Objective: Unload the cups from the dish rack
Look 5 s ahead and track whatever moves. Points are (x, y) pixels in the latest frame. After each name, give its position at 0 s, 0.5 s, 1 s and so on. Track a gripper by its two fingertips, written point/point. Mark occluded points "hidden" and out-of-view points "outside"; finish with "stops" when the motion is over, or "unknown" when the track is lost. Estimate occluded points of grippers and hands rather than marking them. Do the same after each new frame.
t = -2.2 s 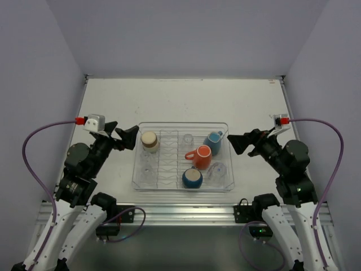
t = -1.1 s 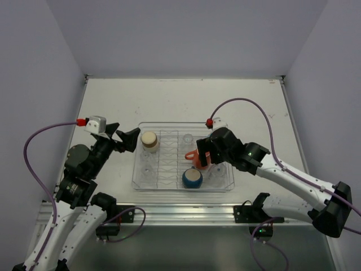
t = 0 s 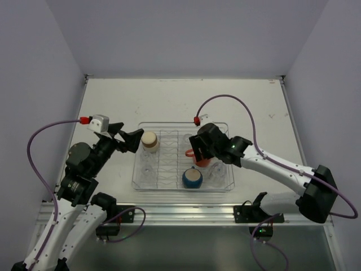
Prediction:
orange mug: (201, 155) (196, 135) (186, 128) (180, 130) (176, 132) (161, 110) (126, 107) (99, 109) (98, 111) stops
robot's left gripper: (124, 123)/(143, 130) (147, 126)/(159, 135) (166, 136)/(168, 142) (172, 137)/(172, 142) (173, 138)/(173, 138) (163, 116)/(163, 116) (115, 93)/(115, 92) (106, 102)/(107, 102) (106, 111)/(106, 111) (104, 113)/(109, 112) (95, 109)/(110, 104)
robot's right gripper: (196, 152)/(210, 147) (200, 129)/(214, 128) (191, 121)/(198, 122) (185, 126)/(190, 127) (182, 125)/(186, 127) (187, 127)/(193, 127) (190, 140)/(202, 137) (188, 143)/(201, 139) (188, 144)/(200, 140) (184, 146)/(197, 142) (182, 145)/(196, 141)

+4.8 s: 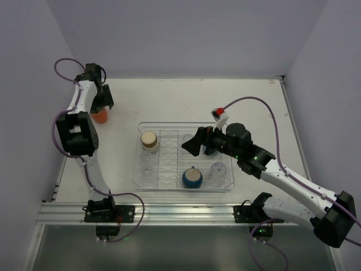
light blue mug: (213, 143) (213, 143) (213, 143) (212, 143) (212, 142) (211, 136) (205, 130) (194, 134) (189, 133) (181, 125) (146, 98)
robot's left gripper: (97, 112)/(110, 109) (87, 91)/(105, 83) (125, 111)/(141, 111) (144, 132)/(159, 140) (142, 131)/(158, 139) (148, 132)/(162, 140) (165, 133)/(173, 139) (182, 139)/(186, 144) (186, 138)/(186, 138) (181, 132)/(181, 132) (140, 98)/(141, 98)
robot's right gripper: (183, 145)/(196, 141) (182, 145)/(196, 141) (201, 141)/(219, 140) (202, 138)/(221, 139) (203, 136)/(221, 137) (206, 135)/(220, 136) (205, 123)/(218, 125) (194, 127)/(204, 127) (192, 128)/(199, 128) (188, 131)/(196, 132) (192, 136)/(202, 134)

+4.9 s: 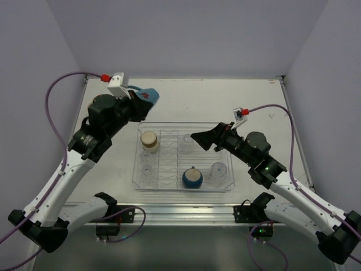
light blue mug: (146, 98) hidden (121, 106) (120, 109) (121, 109) (121, 109) (121, 109) hidden (121, 109) stops
large clear glass: (217, 173) (217, 173) (217, 173) (217, 173) (217, 173) (217, 173) (217, 173) (217, 173) (217, 173) (215, 168) (203, 143)
robot's left gripper: (150, 103)/(151, 103) (128, 107)/(129, 107) (129, 108)/(130, 108) (127, 112)/(128, 112) (124, 112)/(130, 112) (114, 105)/(131, 105) (117, 92)/(137, 90) (140, 120)/(156, 126) (140, 127)/(156, 135) (142, 128)/(158, 137) (159, 130)/(166, 137)
robot's right gripper: (192, 134)/(202, 133) (192, 142)/(204, 140) (190, 145)/(202, 142) (187, 145)/(200, 142) (186, 144)/(199, 141) (187, 144)/(201, 140) (204, 155)/(220, 153) (210, 167)/(228, 167) (207, 171)/(225, 170) (210, 164)/(225, 164) (199, 136)/(212, 137)

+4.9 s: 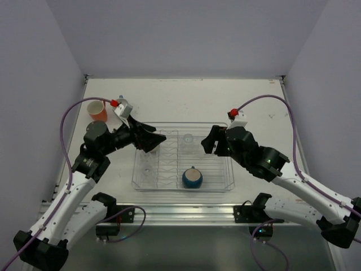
large clear glass: (206, 147) (190, 134) (185, 135) (181, 136) (150, 112) hidden (106, 134) (106, 136) stops
robot's left gripper: (156, 129)/(165, 137) (169, 137)/(172, 142) (178, 141)/(179, 144) (178, 139)/(178, 139) (153, 115)/(154, 115) (113, 125)/(113, 125) (113, 136)/(113, 136) (110, 135)/(113, 134) (100, 129)/(117, 126) (106, 109)/(126, 106) (112, 119)/(131, 120)
robot's right gripper: (203, 141)/(217, 142) (190, 127)/(198, 127) (185, 133)/(191, 133) (184, 133)/(189, 133) (192, 138)/(200, 136) (194, 146)/(206, 143) (193, 151)/(205, 147) (191, 151)/(203, 148) (187, 153)/(199, 149) (164, 153)/(176, 145) (146, 146)/(158, 135)

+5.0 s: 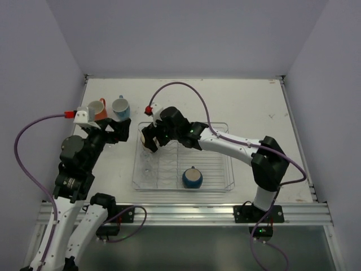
cream cup with brown band: (149, 142) (149, 142) (149, 141) (150, 130) (177, 125) (182, 130) (179, 131) (153, 110) (138, 97) (124, 125) (124, 133)
robot's left gripper: (110, 119)/(129, 119) (97, 120)/(118, 119) (97, 120)/(118, 119) (102, 119)/(123, 119) (141, 120)/(153, 123) (168, 131)/(172, 133) (177, 134)/(177, 134) (167, 112)/(168, 112) (125, 111)/(125, 111) (128, 125)/(129, 125) (130, 134)/(130, 134)
robot's right gripper: (145, 145)/(157, 135) (140, 144)/(153, 132) (143, 141)/(153, 132) (144, 132)/(156, 124) (177, 121)/(187, 118) (186, 127)/(192, 125) (184, 130)/(188, 128) (187, 134)/(193, 132) (192, 140)/(202, 137) (192, 143)/(203, 140) (192, 143)/(203, 140)

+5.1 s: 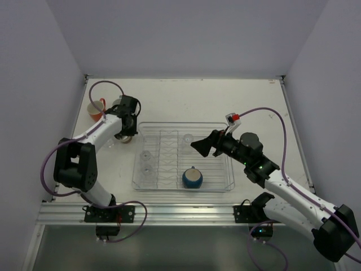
round dark blue mug: (192, 178) (192, 178) (192, 178) (192, 178) (192, 178) (193, 167) (194, 149) (191, 141) (186, 136) (182, 124) (170, 104)
robot's left gripper: (130, 135)/(131, 135) (125, 135)/(131, 135) (121, 111)/(139, 110) (127, 120)/(144, 123) (131, 122)/(147, 126) (143, 125)/(154, 129) (163, 139)/(167, 144) (183, 150)/(185, 156) (191, 149)/(191, 149) (189, 127)/(190, 128) (176, 93)/(177, 93)
robot's right gripper: (192, 143)/(203, 140) (192, 144)/(203, 141) (187, 164)/(202, 158) (186, 178)/(203, 171) (182, 180)/(198, 173) (185, 165)/(201, 160) (192, 146)/(202, 145) (193, 141)/(198, 141) (193, 144)/(197, 144) (198, 145)/(201, 144) (203, 149)/(212, 148)

